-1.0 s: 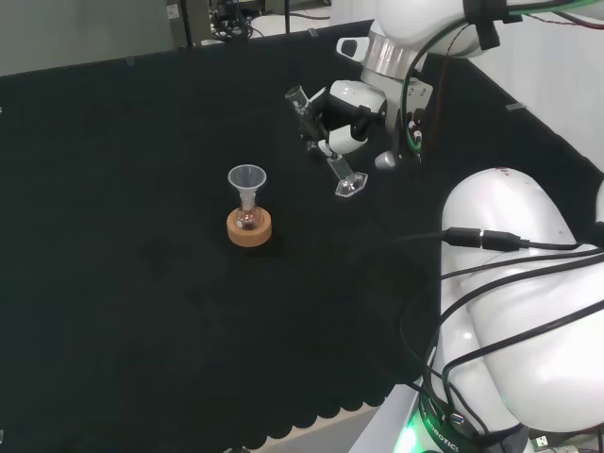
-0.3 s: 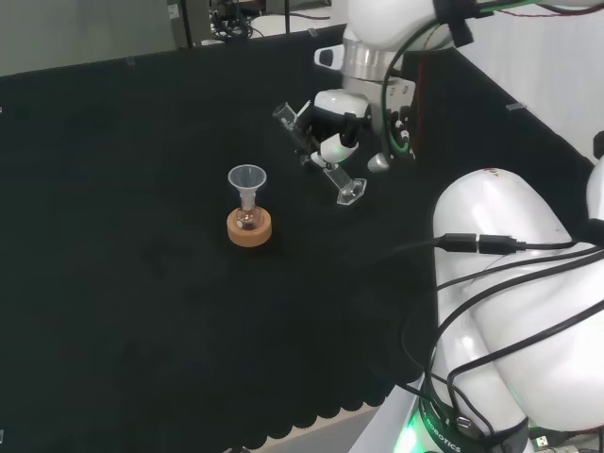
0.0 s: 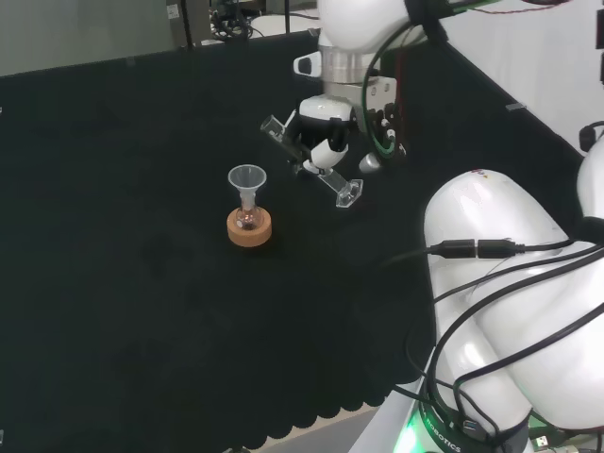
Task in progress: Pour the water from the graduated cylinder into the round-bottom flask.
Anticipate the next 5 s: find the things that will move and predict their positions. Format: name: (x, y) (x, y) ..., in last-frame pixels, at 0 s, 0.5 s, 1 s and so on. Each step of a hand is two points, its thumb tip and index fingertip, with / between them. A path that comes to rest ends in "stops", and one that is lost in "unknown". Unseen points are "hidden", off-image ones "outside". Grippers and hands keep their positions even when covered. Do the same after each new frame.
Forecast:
black and white robot hand: (296, 168)/(289, 143) (304, 177)/(293, 154) (303, 185)/(292, 162) (304, 186)/(292, 164) (305, 186)/(292, 165) (306, 186)/(293, 165) (307, 184)/(294, 164) (301, 185)/(287, 166) (301, 183)/(287, 165) (305, 181)/(291, 162) (300, 179)/(285, 161)

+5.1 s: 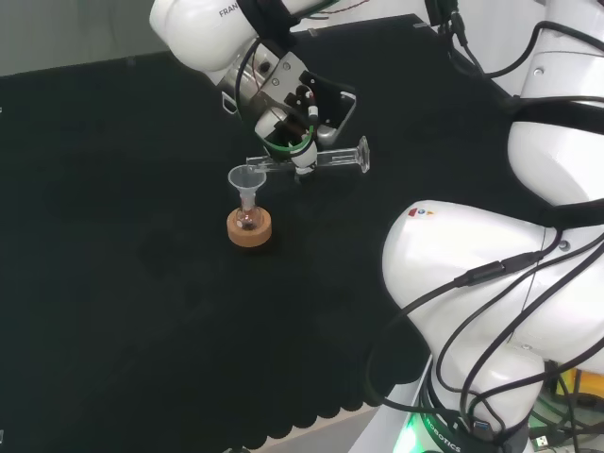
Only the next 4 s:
clear graduated cylinder: (307, 160) (305, 160) (306, 160) (307, 158) (307, 156) (308, 155) (309, 152) (311, 145) (295, 143)
black and white robot hand: (298, 179)/(283, 161) (297, 180)/(282, 162) (297, 179)/(282, 162) (298, 178)/(283, 160) (299, 177)/(284, 159) (300, 175)/(285, 157) (300, 172)/(285, 154) (300, 163)/(287, 143) (285, 159)/(274, 137)

